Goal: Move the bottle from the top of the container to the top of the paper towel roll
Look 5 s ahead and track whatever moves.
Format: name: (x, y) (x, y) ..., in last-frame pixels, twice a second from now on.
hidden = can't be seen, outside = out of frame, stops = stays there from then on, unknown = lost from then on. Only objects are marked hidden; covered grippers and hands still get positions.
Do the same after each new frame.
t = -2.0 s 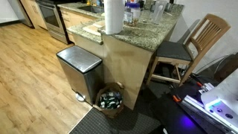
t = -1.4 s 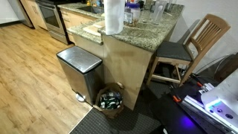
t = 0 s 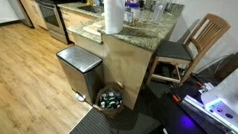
small translucent plastic cap: hidden hidden hidden hidden hidden hidden hidden hidden (142, 25) (144, 29) (145, 29)

